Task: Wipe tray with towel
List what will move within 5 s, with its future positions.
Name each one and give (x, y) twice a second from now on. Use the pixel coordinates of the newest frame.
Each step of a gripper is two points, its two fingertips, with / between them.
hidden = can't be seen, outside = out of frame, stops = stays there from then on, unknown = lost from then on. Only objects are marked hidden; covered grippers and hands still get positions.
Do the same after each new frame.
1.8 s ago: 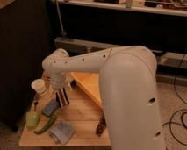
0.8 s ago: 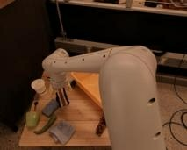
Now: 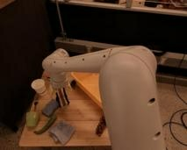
gray towel: (62, 132) (62, 132) (62, 132) (62, 132) (62, 132) (63, 133) (63, 133) (64, 134) (67, 131) (78, 116) (88, 101)
robot's right gripper: (51, 96)/(69, 90) (51, 98)/(69, 91) (46, 116)/(66, 106) (48, 133)/(67, 121) (51, 134)/(68, 122) (50, 135)/(67, 123) (53, 135)/(64, 127) (60, 131)/(61, 130) (62, 127)/(64, 127) (68, 112)/(70, 111) (88, 91)/(90, 90)

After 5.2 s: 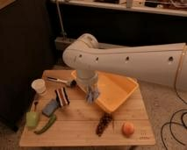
gray towel: (92, 95) (94, 93) (96, 91) (114, 86) (131, 80) (134, 78) (120, 75) (111, 89) stops
robot's right gripper: (89, 90)/(91, 90) (89, 90)/(90, 90) (93, 86)/(95, 86) (113, 83)/(115, 83) (128, 76)/(130, 76) (125, 76)/(137, 74) (109, 73)/(128, 69) (110, 72)/(123, 69) (105, 70)/(107, 70) (96, 73)/(103, 72) (93, 79)/(111, 78)

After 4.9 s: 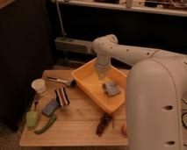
robot's right gripper: (92, 79)/(108, 77) (97, 82)/(115, 82) (98, 84)/(115, 85) (99, 84)/(111, 85) (104, 85)/(106, 85) (105, 86)/(106, 86) (101, 83)/(110, 84) (97, 83)/(114, 83) (99, 85)/(116, 86) (103, 87)/(119, 88) (107, 89)/(119, 90)

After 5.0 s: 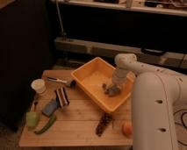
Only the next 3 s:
gray towel: (112, 90) (113, 89) (110, 87) (100, 81) (91, 82) (90, 91) (94, 97)
orange plastic tray: (104, 85) (104, 85) (104, 85) (104, 85) (104, 85) (102, 87) (98, 89)
robot's right gripper: (107, 89)/(119, 90) (110, 88)/(113, 88) (109, 86)/(110, 86) (99, 80)/(100, 80) (89, 81)/(90, 81) (86, 92)/(87, 92) (94, 100)/(95, 100)

